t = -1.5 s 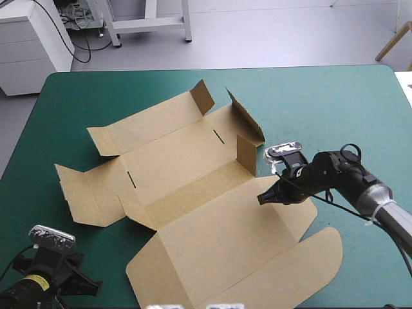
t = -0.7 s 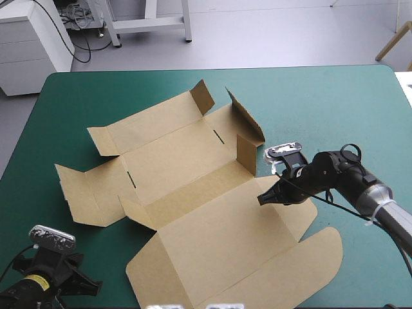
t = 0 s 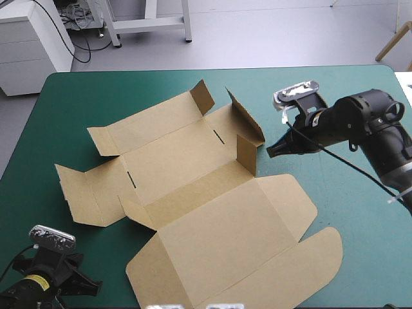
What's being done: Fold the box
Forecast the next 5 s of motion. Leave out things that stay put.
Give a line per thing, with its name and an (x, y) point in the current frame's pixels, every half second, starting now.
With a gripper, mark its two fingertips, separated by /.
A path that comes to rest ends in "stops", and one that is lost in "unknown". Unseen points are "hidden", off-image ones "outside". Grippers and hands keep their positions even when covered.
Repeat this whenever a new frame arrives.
right gripper: (299, 128)/(303, 127) (291, 130)/(307, 124) (284, 132)/(312, 122) (276, 135)/(311, 121) (262, 139)/(293, 126) (248, 142)/(275, 131) (242, 145)/(262, 136) (244, 147)/(253, 142) (237, 143)/(243, 139) (230, 138)/(233, 134) (216, 138)/(217, 135)

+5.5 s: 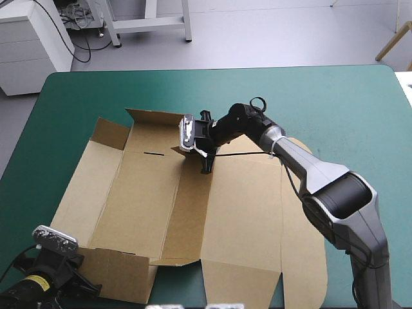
brown cardboard box: (189, 212) (180, 216) (176, 216) stops
left gripper: (70, 256)/(73, 257) (62, 247)/(66, 249) (60, 244)/(63, 246) (59, 246)/(63, 247) (59, 247)/(62, 249) (59, 250)/(62, 251) (59, 250)/(62, 252) (59, 249)/(62, 251) (64, 233)/(67, 234) (56, 192)/(59, 193) (13, 170)/(16, 171)
right gripper: (187, 153)/(187, 149) (172, 154)/(172, 151) (164, 155)/(164, 152) (170, 156)/(169, 138) (225, 137)/(233, 114) (313, 103)/(336, 89) (364, 168)/(373, 165) (369, 224)/(373, 224) (367, 230)/(371, 230) stops

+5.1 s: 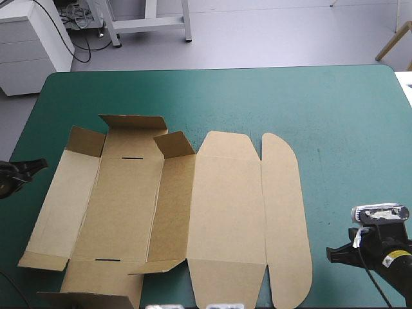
brown cardboard box: (176, 215) (176, 215) (176, 215) (176, 215) (176, 215) (176, 214) (179, 212) (182, 209) (187, 201) (219, 188) (237, 205)
left gripper: (4, 167)/(7, 168) outside (12, 209)/(8, 218) (34, 215)/(28, 223) (62, 218)/(51, 225) (79, 217)/(65, 222) (81, 213)/(70, 217) (82, 209)/(76, 212) (87, 194)/(84, 195) (134, 134)/(131, 131) (184, 122)/(183, 119)

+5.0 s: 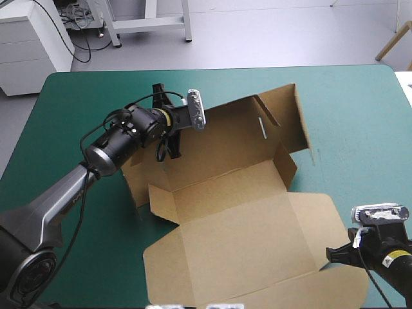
brown cardboard box: (238, 205) (226, 211) (230, 210) (227, 215) stops
left gripper: (183, 122)/(182, 119) (200, 120)/(200, 116) (206, 121)/(206, 118) (204, 137)/(204, 133) (202, 140)/(202, 135) (203, 138)/(203, 132) stops
right gripper: (366, 230)/(370, 230) (366, 230)/(370, 230) (365, 230)/(370, 230) (365, 230)/(370, 230) (331, 224)/(390, 221) (328, 201)/(388, 197) (321, 132)/(371, 131) (313, 113)/(355, 113) (311, 130)/(349, 132) (316, 149)/(357, 149) (308, 167)/(346, 159)

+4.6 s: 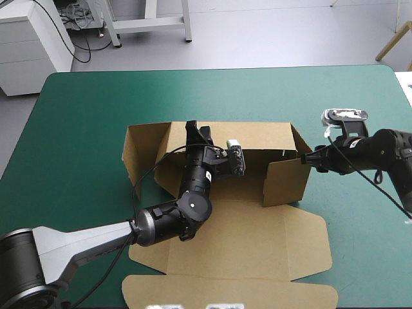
brown cardboard box: (226, 216) (226, 216) (226, 216) (226, 216) (227, 215) (228, 215) (229, 214) (230, 213) (233, 209) stops
left gripper: (205, 138)/(205, 132) (205, 138)/(205, 132) (205, 138)/(205, 132) (205, 138)/(205, 132) (205, 138)/(205, 131) (206, 137)/(206, 131) (207, 137)/(207, 130) (208, 150)/(210, 124) (211, 158)/(216, 126) (189, 104)/(159, 99) (133, 108)/(113, 109)
right gripper: (317, 153)/(360, 153) (305, 171)/(343, 161) (292, 181)/(326, 163) (283, 173)/(315, 156) (283, 165)/(313, 153) (283, 162)/(306, 153) (283, 160)/(300, 153) (283, 158)/(291, 155) (283, 149)/(288, 147) (284, 146)/(289, 145) (283, 144)/(289, 143)

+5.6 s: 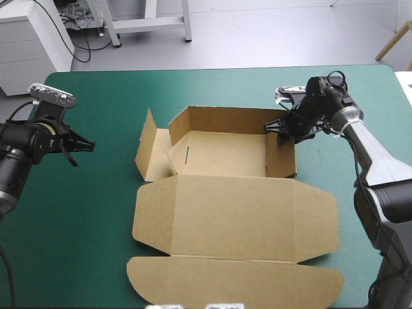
brown cardboard box: (232, 207) (232, 207) (233, 208) (235, 208) (237, 209) (240, 206) (243, 200) (244, 188) (239, 178) (224, 182) (209, 189)
left gripper: (64, 127)/(67, 128) (42, 130)/(44, 131) (31, 133)/(33, 134) (37, 137)/(39, 138) (42, 140)/(44, 142) (59, 145)/(60, 147) (81, 151)/(81, 153) (102, 135)/(102, 138) (116, 124)/(116, 127) (123, 121)/(123, 124) (127, 120)/(127, 123)
right gripper: (281, 142)/(288, 142) (292, 113)/(318, 113) (296, 103)/(329, 103) (290, 122)/(313, 121) (285, 141)/(297, 140) (285, 142)/(293, 142) (290, 135)/(296, 134) (304, 119)/(310, 118) (307, 109)/(313, 109) (285, 113)/(291, 113) (260, 120)/(266, 120)

